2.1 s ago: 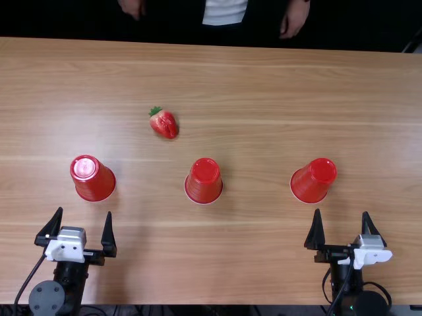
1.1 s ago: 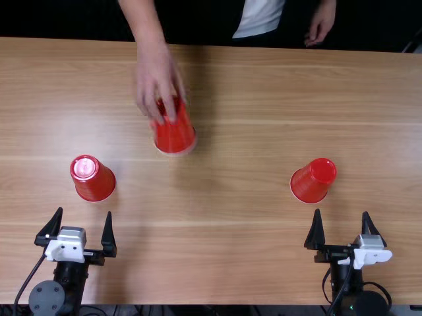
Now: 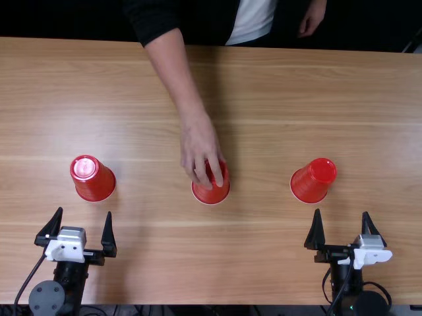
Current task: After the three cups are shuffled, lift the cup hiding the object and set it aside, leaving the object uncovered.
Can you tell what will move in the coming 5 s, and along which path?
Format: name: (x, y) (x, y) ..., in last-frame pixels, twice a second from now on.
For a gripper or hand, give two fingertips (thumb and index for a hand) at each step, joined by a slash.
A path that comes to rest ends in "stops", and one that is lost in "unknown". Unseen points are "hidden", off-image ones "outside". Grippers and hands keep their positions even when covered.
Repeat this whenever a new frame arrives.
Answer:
red plastic cup: (93, 178) (93, 178) (93, 178) (154, 207) (264, 209) (299, 178) stops
red plastic cup: (211, 182) (211, 182) (211, 182) (211, 182) (211, 182) (211, 182) (211, 182) (208, 186) (186, 188) (138, 182) (109, 178)
red plastic cup: (313, 181) (313, 181) (313, 181) (265, 160) (143, 145) (105, 174) (105, 174) (110, 170) (135, 169) (182, 180) (210, 186)
hand on the left: (225, 163)/(220, 185) (213, 147)/(199, 172) (100, 130)/(88, 158) (158, 157)/(153, 189) (267, 170)/(269, 195) (284, 142)/(283, 161) (172, 127)/(166, 145) (116, 121)/(109, 142) (140, 127)/(135, 152) (187, 136)/(187, 163) (197, 105)/(195, 126)
hand on the right: (301, 32)/(299, 36) (308, 36)/(316, 40) (301, 132)/(315, 158) (259, 126)/(265, 149) (140, 111)/(131, 131) (117, 127)/(105, 153) (194, 115)/(187, 137) (224, 124)/(220, 149) (187, 139)/(186, 172) (133, 128)/(134, 165) (121, 91)/(118, 122)

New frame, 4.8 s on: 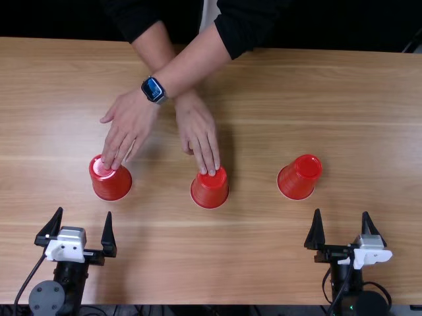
hand on the left: (216, 142)/(218, 169) (170, 53)/(162, 66) (142, 16)/(135, 18) (169, 15)/(165, 19) (165, 15)/(160, 19) (161, 16)/(154, 19) stops
hand on the right: (101, 121)/(103, 161) (159, 49)/(150, 66) (309, 18)/(314, 21) (315, 37)/(313, 41) (306, 32)/(304, 37) (296, 27)/(295, 32) (295, 27)/(293, 32) (294, 26)/(293, 31) stops
robot's left gripper: (65, 207)/(110, 212) (65, 207)/(110, 212) (64, 207)/(110, 212) (56, 208)/(105, 213) (38, 205)/(93, 208) (31, 199)/(87, 200) (37, 203)/(90, 203) (45, 169)/(96, 169) (68, 162)/(113, 165) (71, 163)/(115, 166) (77, 169)/(119, 171)
robot's right gripper: (318, 209)/(364, 211) (318, 209)/(364, 211) (318, 209)/(364, 210) (333, 206)/(384, 208) (340, 201)/(395, 202) (335, 205)/(389, 204) (317, 213)/(367, 207) (313, 209)/(361, 202) (310, 207)/(358, 201) (309, 207)/(357, 202) (308, 209)/(356, 204)

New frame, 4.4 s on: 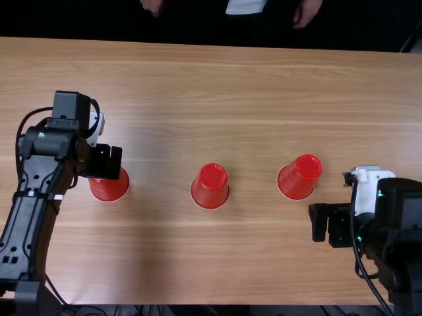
red plastic cup: (107, 178) (107, 178) (107, 178) (107, 174) (107, 162) (61, 163) (47, 174) (53, 187) (56, 188) stops
hand on the left: (162, 12)/(156, 16) (162, 13)/(157, 18) (162, 14)/(157, 19) (162, 15)/(157, 22) (163, 18)/(158, 25) (164, 21)/(159, 28) stops
hand on the right: (295, 22)/(294, 28) (295, 23)/(295, 29) (296, 25)/(295, 30) (296, 27)/(296, 31) (297, 29)/(296, 34) stops
robot's left gripper: (70, 162)/(113, 165) (77, 168)/(119, 171) (82, 172)/(116, 173) (87, 172)/(112, 173) (82, 162)/(109, 160) (34, 165)/(62, 158) (27, 173)/(55, 166) (35, 184)/(62, 177) (28, 186)/(67, 176) (1, 179)/(51, 164) (11, 227)/(65, 212)
robot's right gripper: (309, 207)/(357, 202) (308, 209)/(356, 204) (308, 209)/(356, 205) (308, 210)/(355, 206) (306, 210)/(352, 206) (306, 206)/(353, 202) (306, 206)/(353, 202) (306, 206)/(353, 202) (306, 206)/(353, 202) (306, 206)/(353, 202) (314, 221)/(363, 216)

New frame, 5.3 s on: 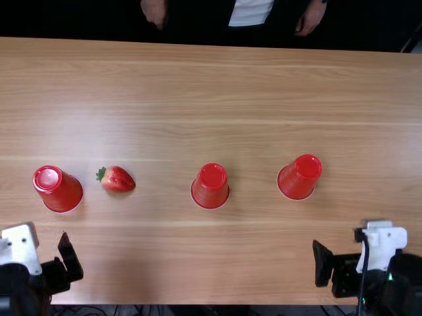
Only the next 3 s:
hand on the left: (166, 22)/(161, 30) (165, 20)/(160, 27) (164, 20)/(159, 26) (161, 23)/(156, 29) (151, 26)/(145, 32) (142, 30)/(135, 36) (136, 32)/(129, 38)
hand on the right: (297, 30)/(295, 35) (296, 30)/(295, 35) (296, 31)/(295, 35) (296, 32)/(294, 37) (287, 32)/(288, 36) (278, 31)/(281, 36) (273, 31)/(277, 36)
robot's left gripper: (12, 247)/(65, 232) (25, 265)/(74, 251) (28, 234)/(76, 222) (47, 215)/(92, 210) (51, 210)/(97, 208) stops
robot's right gripper: (314, 240)/(363, 235) (318, 269)/(367, 267) (322, 249)/(373, 247) (327, 211)/(381, 210) (312, 211)/(359, 210) stops

